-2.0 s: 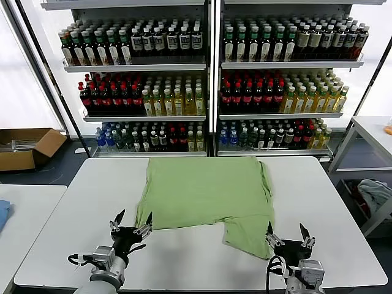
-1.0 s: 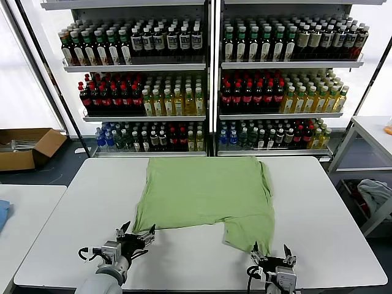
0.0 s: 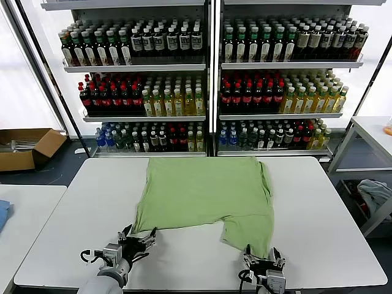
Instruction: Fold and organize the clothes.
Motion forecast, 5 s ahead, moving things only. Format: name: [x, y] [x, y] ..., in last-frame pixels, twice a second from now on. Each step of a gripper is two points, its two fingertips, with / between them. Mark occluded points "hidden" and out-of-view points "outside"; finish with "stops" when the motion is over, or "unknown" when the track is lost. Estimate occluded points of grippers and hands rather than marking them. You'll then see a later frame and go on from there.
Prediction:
green shirt: [208, 196] [208, 196] [208, 197] [208, 195] [208, 188] [207, 181] stops
robot's left gripper: [134, 225]/[156, 227] [143, 228]/[151, 229] [146, 230]/[147, 230] [144, 213]/[146, 213] [145, 198]/[147, 198] [147, 182]/[148, 182] [148, 171]/[149, 171] [143, 169]/[147, 170] [134, 169]/[150, 170] [133, 176]/[154, 178] [133, 185]/[154, 188]
robot's right gripper: [271, 256]/[250, 254] [264, 255]/[259, 254] [266, 252]/[264, 252] [272, 227]/[270, 227] [273, 200]/[271, 199] [267, 175]/[265, 175] [259, 164]/[257, 164] [255, 165]/[247, 164] [265, 168]/[245, 163] [280, 179]/[257, 174] [281, 188]/[258, 185]

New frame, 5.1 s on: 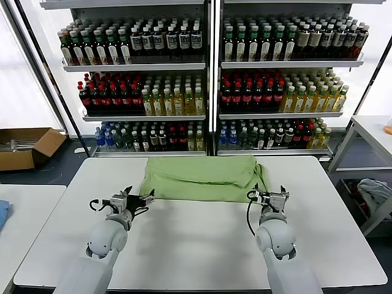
green shirt: [205, 179] [205, 179] [205, 179] [205, 180] [205, 181] [207, 189] [214, 205] [216, 214] [218, 221] stops
robot's left gripper: [133, 186]/[155, 189] [135, 189]/[156, 191] [138, 191]/[149, 191] [144, 196]/[145, 196] [144, 197]/[145, 198] [144, 205]/[145, 205] [146, 225]/[147, 225] [146, 244]/[154, 245] [128, 223]/[153, 225] [117, 204]/[146, 208] [126, 190]/[152, 195]
robot's right gripper: [280, 189]/[257, 186] [280, 193]/[257, 190] [276, 196]/[256, 194] [269, 201]/[260, 200] [267, 202]/[265, 201] [273, 211]/[271, 211] [286, 234]/[284, 234] [302, 243]/[289, 241] [335, 223]/[303, 215] [326, 193]/[294, 190] [310, 180]/[282, 183]

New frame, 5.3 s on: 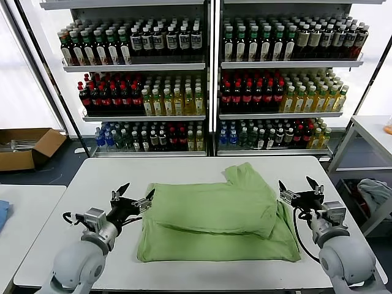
robot's left gripper: [131, 183]/[155, 188] [132, 173]/[153, 178] [139, 172]/[158, 176] [141, 175]/[161, 179] [142, 179]/[161, 182] [144, 182]/[162, 185] [152, 186]/[160, 187] [157, 187]/[158, 187] [157, 178]/[158, 178] [153, 178]/[154, 178] [153, 187]/[155, 188]
robot's right gripper: [303, 179]/[277, 181] [282, 169]/[260, 170] [269, 161]/[249, 161] [263, 162]/[244, 161] [260, 166]/[241, 165] [260, 169]/[241, 168] [257, 173]/[247, 173] [254, 175]/[253, 175] [256, 166]/[254, 166] [261, 165]/[260, 165] [269, 178]/[267, 178]

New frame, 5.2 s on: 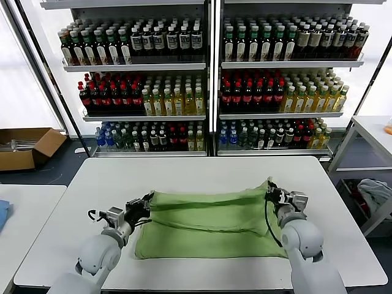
green shirt: [216, 224] [216, 227] [216, 229] [216, 232] [216, 232] [216, 232] [216, 232] [216, 232] [201, 231] [157, 227] [117, 223]
robot's left gripper: [153, 193]/[154, 193] [153, 207]/[155, 208] [152, 213]/[154, 213] [147, 209]/[161, 213] [141, 209]/[164, 215] [139, 213]/[162, 215] [139, 220]/[161, 220] [146, 222]/[156, 222] [141, 221]/[142, 221] [70, 203]/[72, 203] [59, 197]/[61, 197]
robot's right gripper: [272, 186]/[270, 186] [278, 207]/[276, 207] [279, 221]/[277, 220] [286, 226]/[274, 225] [296, 217]/[270, 213] [294, 210]/[268, 207] [292, 209]/[265, 206] [292, 208]/[265, 205] [292, 206]/[265, 203] [287, 203]/[260, 200] [290, 205]/[263, 202]

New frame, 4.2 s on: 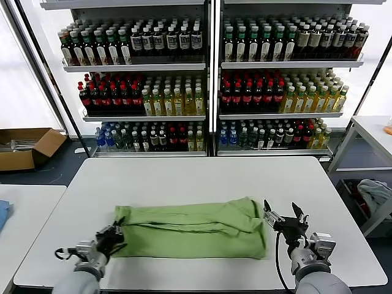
green shirt: [190, 230] [135, 225] [126, 224] [139, 224] [144, 224] [151, 223] stops
robot's left gripper: [122, 216]/[123, 216] [47, 198]/[49, 198] [82, 200]/[84, 200] [131, 204]/[133, 204] [156, 206]/[158, 206] [167, 205]/[169, 205] [180, 213]/[190, 214] [165, 199]/[187, 199] [118, 195]/[142, 196] [108, 207]/[132, 206] [111, 213]/[133, 213]
robot's right gripper: [290, 205]/[263, 202] [286, 204]/[260, 201] [293, 207]/[266, 204] [298, 213]/[270, 209] [299, 216]/[271, 212] [299, 219]/[271, 215] [297, 219]/[269, 215] [292, 219]/[265, 215] stops

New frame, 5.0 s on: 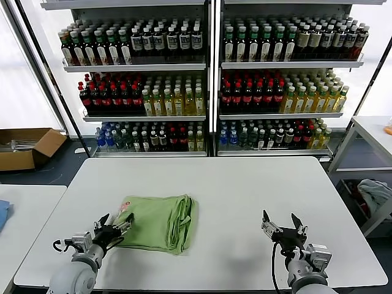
green shirt: [154, 223] [154, 223] [146, 222] [103, 215] [59, 209] [80, 204] [123, 206] [153, 211] [165, 213] [170, 214] [170, 214]
robot's left gripper: [111, 213]/[133, 213] [119, 216]/[130, 216] [124, 215]/[126, 215] [88, 208]/[90, 208] [17, 188]/[19, 188] [60, 188]/[62, 188] [156, 189]/[157, 189] [182, 191]/[185, 191] [182, 183]/[198, 185] [149, 186]/[173, 188] [130, 189]/[155, 190]
robot's right gripper: [290, 216]/[263, 213] [290, 216]/[263, 212] [290, 216]/[263, 212] [286, 214]/[260, 211] [285, 214]/[258, 211] [291, 217]/[264, 213] [301, 222]/[273, 217] [298, 223]/[271, 218] [288, 223]/[262, 218] [247, 212]/[225, 206] [222, 212]/[201, 207]

